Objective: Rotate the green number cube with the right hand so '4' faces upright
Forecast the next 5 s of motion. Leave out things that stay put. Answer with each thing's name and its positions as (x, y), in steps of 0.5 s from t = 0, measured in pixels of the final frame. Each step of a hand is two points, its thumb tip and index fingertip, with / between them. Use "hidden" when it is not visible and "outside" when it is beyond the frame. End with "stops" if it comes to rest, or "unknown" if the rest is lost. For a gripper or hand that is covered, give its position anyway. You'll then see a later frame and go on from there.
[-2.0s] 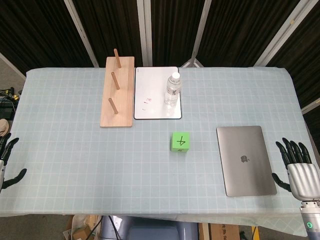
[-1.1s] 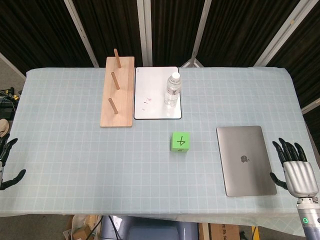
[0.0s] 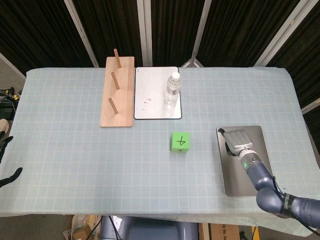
green number cube: (181, 142) (181, 142) (181, 142) (181, 142) (179, 141) (176, 141) (167, 144) (159, 146) (155, 146) stops
right robot hand: (226, 143)/(219, 130) (213, 146)/(206, 136) (205, 146)/(198, 136) (198, 145)/(192, 136) (194, 143)/(189, 134) (189, 143)/(183, 133) (178, 145)/(171, 134) (169, 146)/(162, 136) (165, 146)/(158, 135) (161, 142)/(154, 130) (162, 143)/(154, 131)

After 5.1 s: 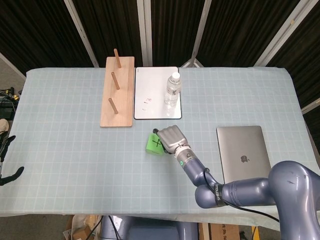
green number cube: (156, 144) (156, 144) (156, 144) (156, 144) (156, 144) (156, 144) (155, 143) (153, 142) (145, 142) (139, 144) (138, 146)
right robot hand: (162, 143)/(154, 131) (176, 146)/(167, 137) (183, 150)/(174, 142) (183, 148)/(175, 139) (179, 149)/(172, 140) (175, 148)/(168, 139) (172, 147)/(165, 137) (167, 143)/(161, 134) (156, 142)/(149, 133) (147, 143)/(139, 133) (144, 143)/(136, 133)

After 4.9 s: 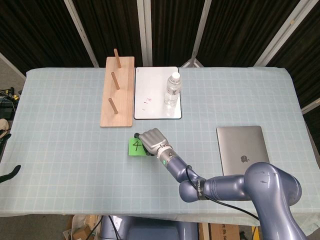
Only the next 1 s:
right robot hand: (143, 145)/(135, 136) (146, 135)/(138, 123) (200, 119)/(195, 97)

